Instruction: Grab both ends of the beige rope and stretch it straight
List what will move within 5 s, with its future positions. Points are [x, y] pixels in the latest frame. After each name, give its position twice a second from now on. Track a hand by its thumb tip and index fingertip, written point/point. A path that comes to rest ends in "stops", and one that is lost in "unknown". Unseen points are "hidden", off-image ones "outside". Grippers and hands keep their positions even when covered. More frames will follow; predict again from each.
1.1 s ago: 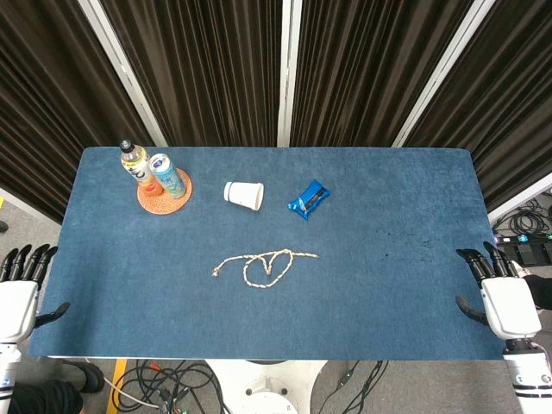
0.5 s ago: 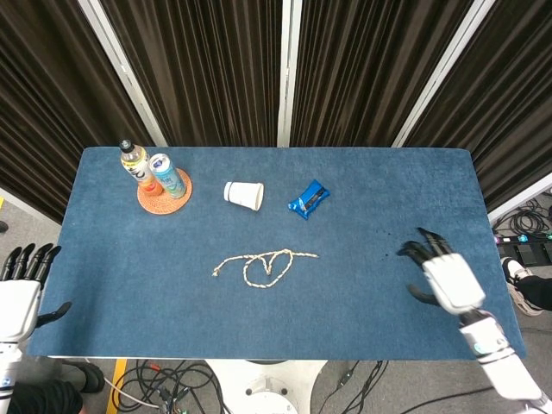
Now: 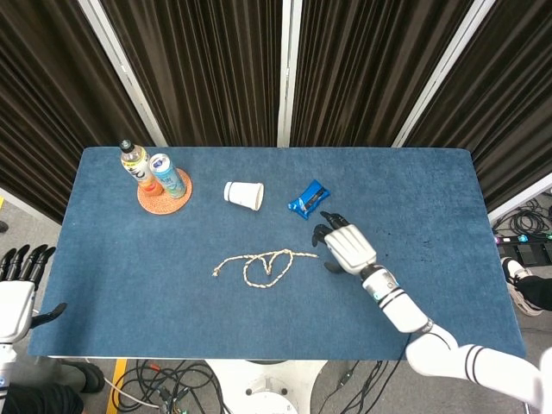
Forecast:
beige rope: [266, 265] [266, 265] [266, 265] [269, 265] [273, 265] [276, 265] [278, 265] [279, 264] [281, 264] [286, 260] [289, 260]
left robot hand: [66, 304]/[55, 248] [67, 304]/[55, 247] [67, 304]/[56, 248] [100, 294]/[97, 247] [154, 279]/[164, 246] [212, 266]/[221, 246] [225, 267]/[232, 252] [224, 266]/[227, 258] [221, 264]/[224, 258] [208, 262]/[211, 255] [176, 261]/[179, 254]
right robot hand: [324, 263]/[314, 246] [308, 259]/[302, 248] [306, 255]/[304, 249] [315, 254]/[312, 249] [329, 252]/[327, 247] [334, 252]/[332, 247] [337, 253]/[336, 248] [339, 252]/[337, 247] [343, 251]/[342, 246] [365, 248]/[364, 243] [402, 252]/[402, 246]

